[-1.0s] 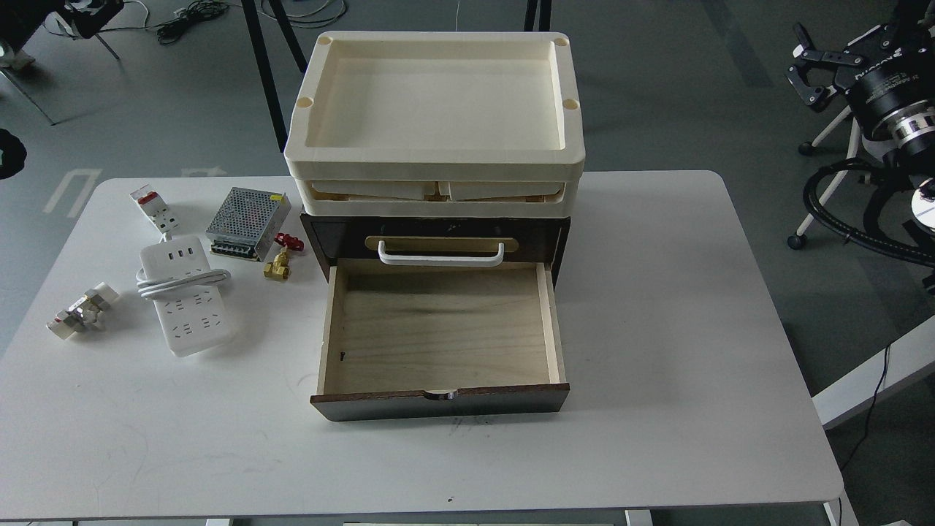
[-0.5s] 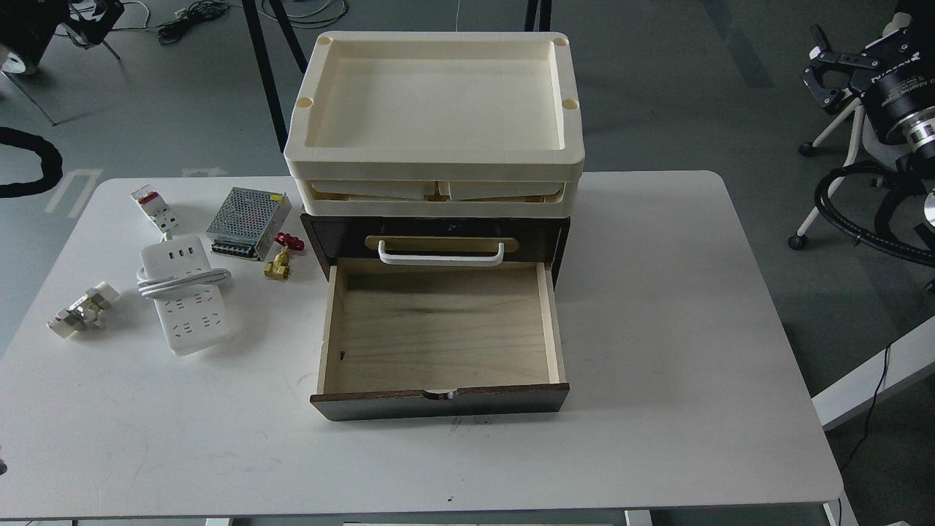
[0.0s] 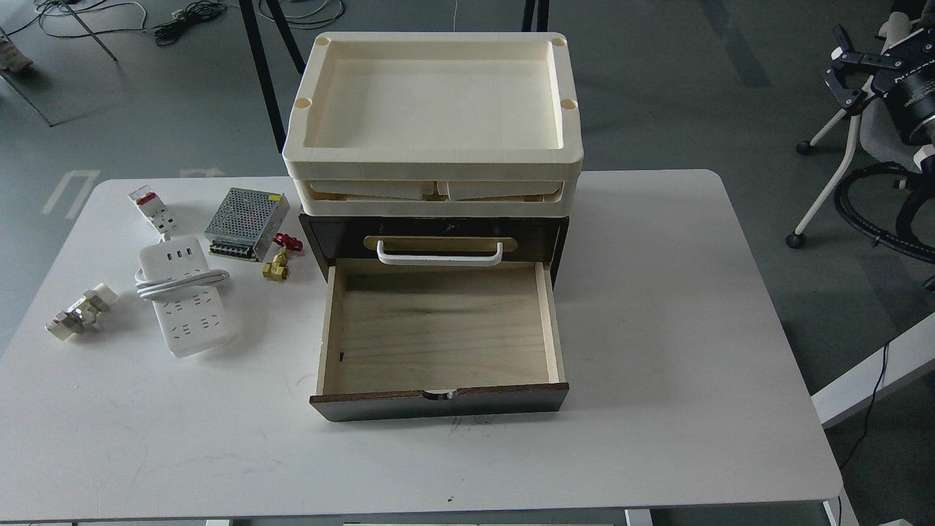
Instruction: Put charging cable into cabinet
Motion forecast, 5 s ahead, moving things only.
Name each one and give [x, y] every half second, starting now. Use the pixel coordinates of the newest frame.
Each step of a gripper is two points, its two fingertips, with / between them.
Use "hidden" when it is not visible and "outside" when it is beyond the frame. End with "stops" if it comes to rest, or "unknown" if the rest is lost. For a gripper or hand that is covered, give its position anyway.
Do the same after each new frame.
white power strip with coiled cable: [184, 295] [184, 295] [184, 295] [184, 295] [184, 295] [184, 295] [184, 295] [185, 295] [187, 295] [170, 287] [103, 267]
robot's left gripper: outside outside [132, 261]/[78, 228] [173, 301]/[127, 270] [189, 291]/[144, 262] [209, 284]/[171, 260] [196, 281]/[162, 258] [193, 283]/[164, 263] [195, 285]/[171, 267] [183, 279]/[183, 279] [156, 213]/[156, 213]
robot's right gripper: outside/[845, 24] outside/[851, 61] outside/[874, 76] outside/[860, 90] outside/[861, 97] outside/[861, 109] outside/[861, 120] outside/[860, 123] outside/[860, 130] outside/[859, 131] outside/[857, 140]

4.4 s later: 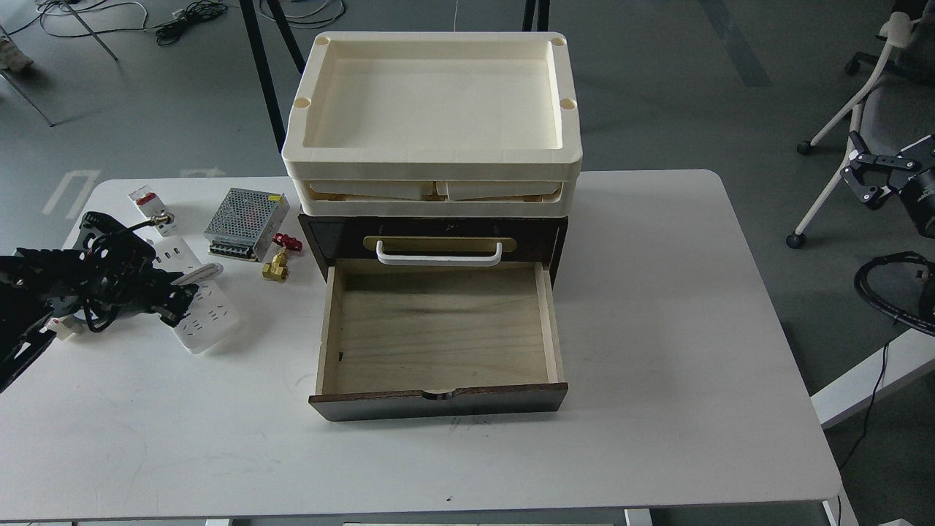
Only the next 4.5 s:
white power strip with coiled cable: [190, 294] [123, 273] [56, 252] [81, 243] [317, 281] [402, 298] [410, 304] [419, 320] [443, 342] [460, 351]
robot's left gripper: [184, 280]/[183, 280] [181, 248]/[181, 248] [26, 179]/[26, 179] [27, 228]/[27, 228] [305, 234]/[305, 234] [374, 278]/[374, 278] [397, 284]/[397, 284] [399, 301]/[399, 301] [403, 316]/[385, 329] [361, 247]/[347, 282]
robot's right gripper: outside/[859, 130] outside/[857, 138] outside/[856, 140] outside/[857, 145] outside/[866, 166] outside/[868, 167] outside/[879, 168] outside/[881, 175] outside/[880, 183] outside/[884, 189]

